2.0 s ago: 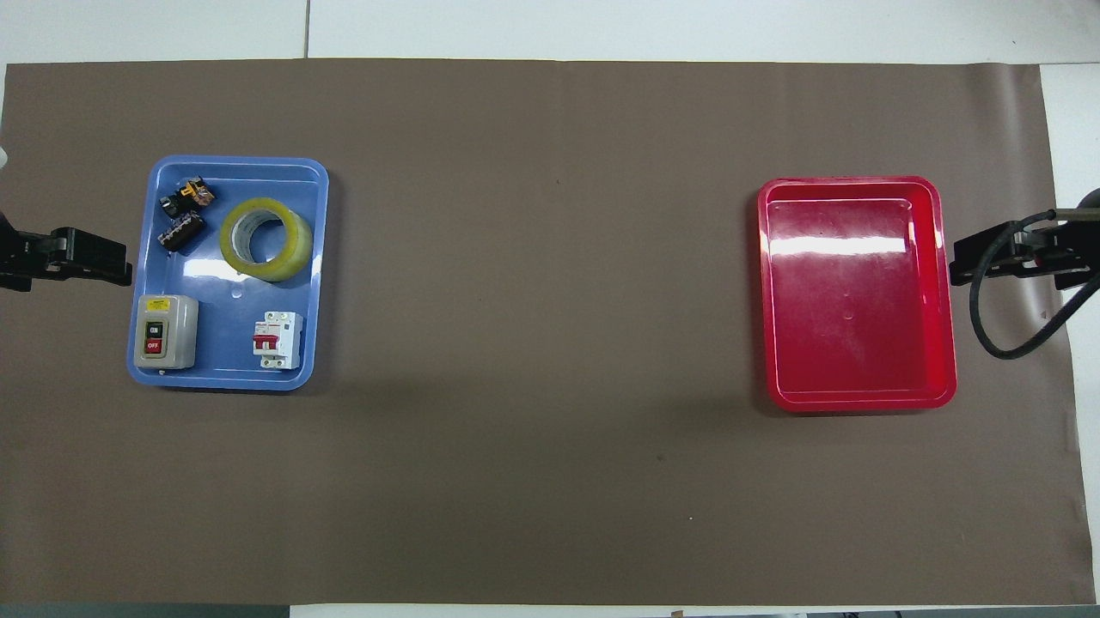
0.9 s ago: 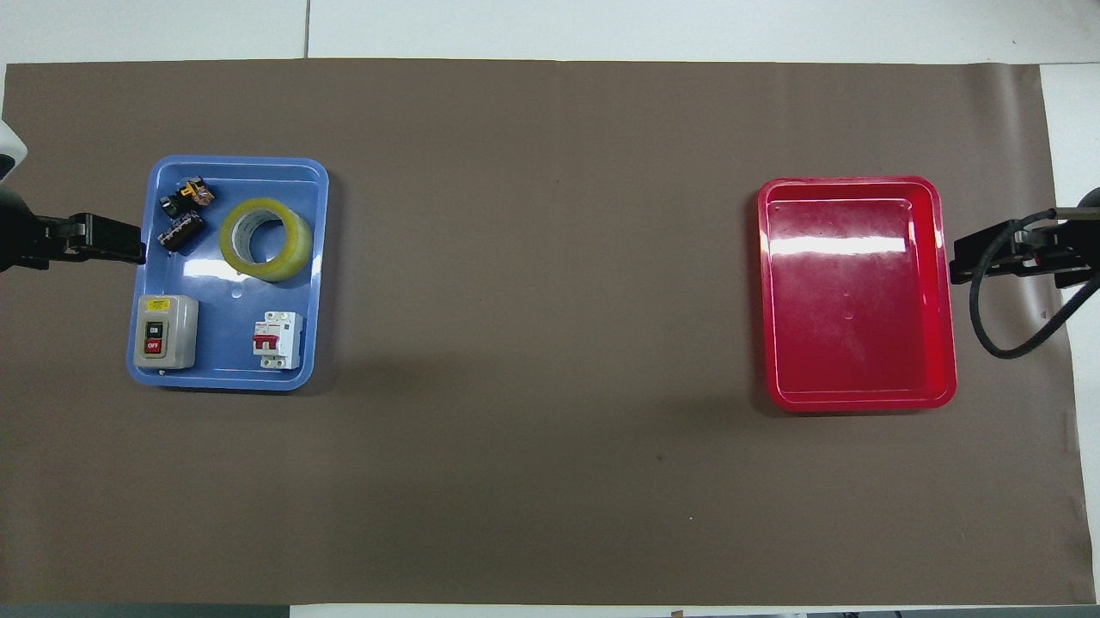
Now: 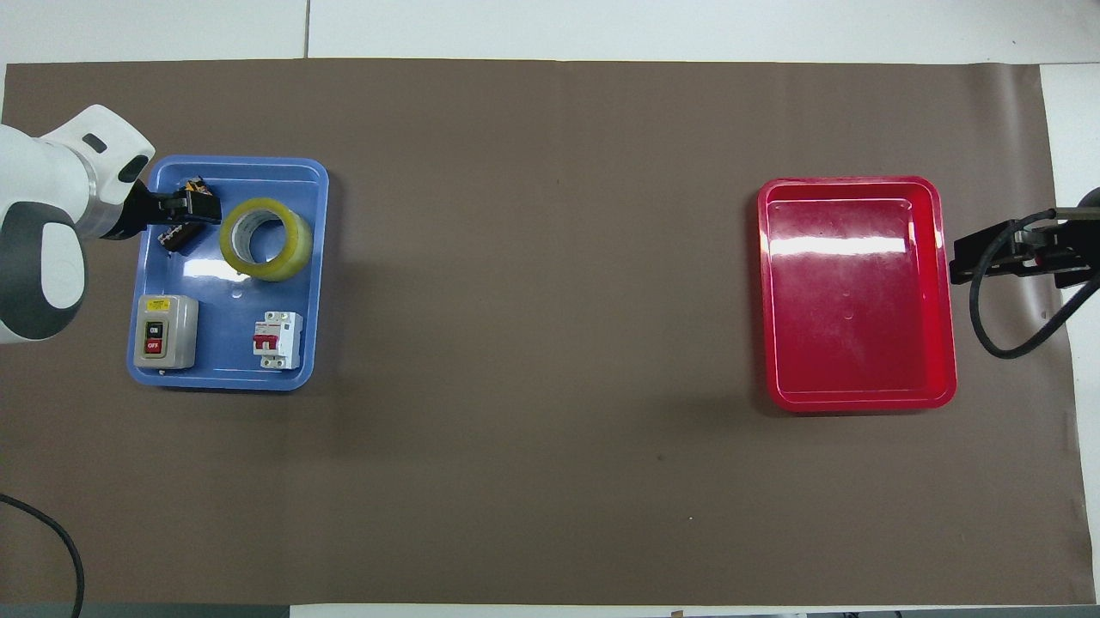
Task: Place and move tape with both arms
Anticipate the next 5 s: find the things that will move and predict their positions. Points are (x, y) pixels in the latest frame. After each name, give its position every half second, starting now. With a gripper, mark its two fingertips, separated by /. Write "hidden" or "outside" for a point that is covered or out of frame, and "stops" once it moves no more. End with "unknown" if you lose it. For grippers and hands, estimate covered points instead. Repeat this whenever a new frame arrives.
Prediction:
yellow tape roll: (266, 239) (266, 239) (266, 239) (269, 245) (328, 246) (444, 270) (514, 289) (532, 299) stops
robot's left gripper: (211, 212)/(141, 218) (237, 221)/(174, 227) (254, 244)/(220, 246) (247, 248)/(233, 250) (283, 247)/(267, 250) (435, 279)/(420, 284) (491, 295)/(477, 300) (509, 303)/(496, 307) (529, 301)/(486, 316) (483, 263)/(421, 284) (371, 236)/(300, 253)
robot's right gripper: (1058, 276)/(958, 272) (1058, 276)/(958, 272) (1058, 276)/(958, 272) (1058, 276)/(958, 272) (1057, 276)/(958, 272) (1056, 276)/(957, 273) (1048, 282)/(950, 279) (1043, 284)/(947, 282) (1044, 285)/(947, 283) (999, 275)/(905, 287) (743, 265)/(666, 283)

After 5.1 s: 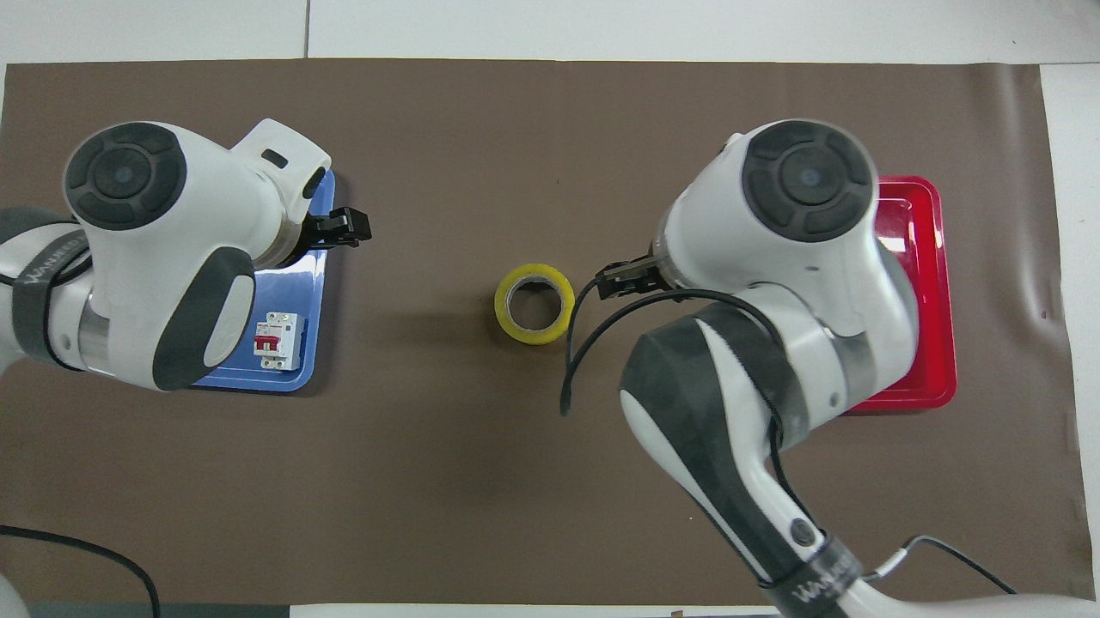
yellow tape roll: (534, 304) (534, 304) (534, 304) (534, 304) (546, 300) (617, 266) (770, 255) (851, 274) (851, 290) stops
robot's left gripper: (350, 234)/(278, 251) (251, 235)/(170, 248) (169, 237)/(82, 250) (128, 252)/(38, 261) (109, 260)/(18, 268) stops
robot's right gripper: (698, 268)/(624, 286) (600, 277)/(536, 290) (594, 283)/(537, 299) (593, 293)/(547, 307) (577, 300)/(564, 304) (641, 257)/(626, 261) (830, 242)/(816, 248) (885, 264)/(873, 271) (881, 270)/(869, 277) (879, 275)/(860, 285) (918, 242)/(860, 267)

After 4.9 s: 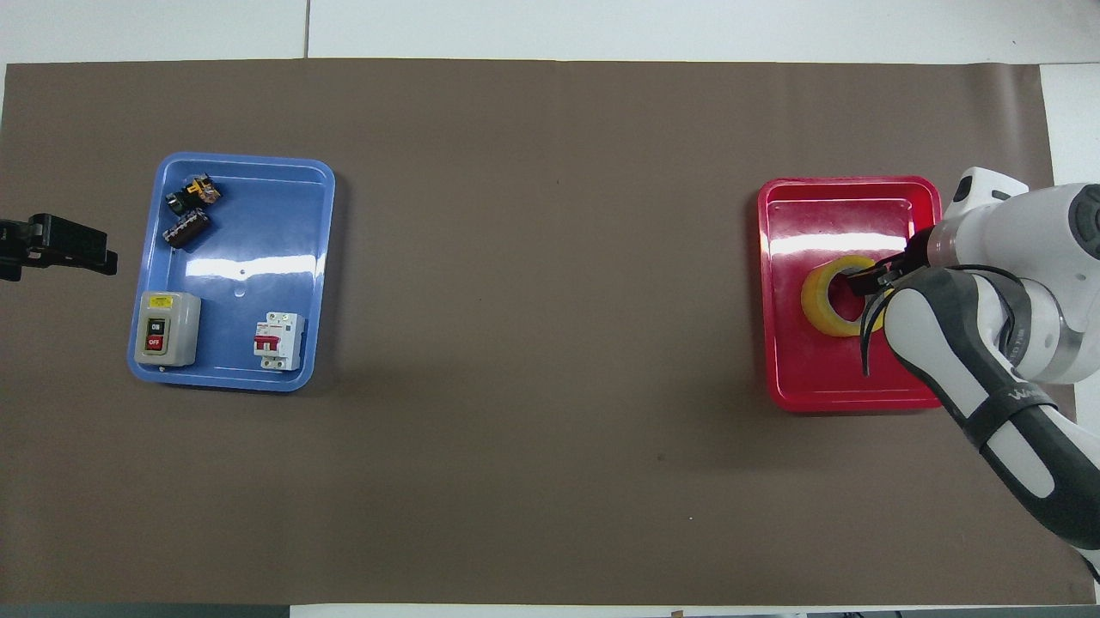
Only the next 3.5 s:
robot's right gripper: (907, 253)/(855, 278) (953, 228)/(881, 240) (1051, 243)/(957, 238) (1091, 277)/(990, 262) (1076, 276)/(976, 263) (1084, 270)/(980, 259) (1082, 271)/(979, 267) (1082, 270)/(978, 268)

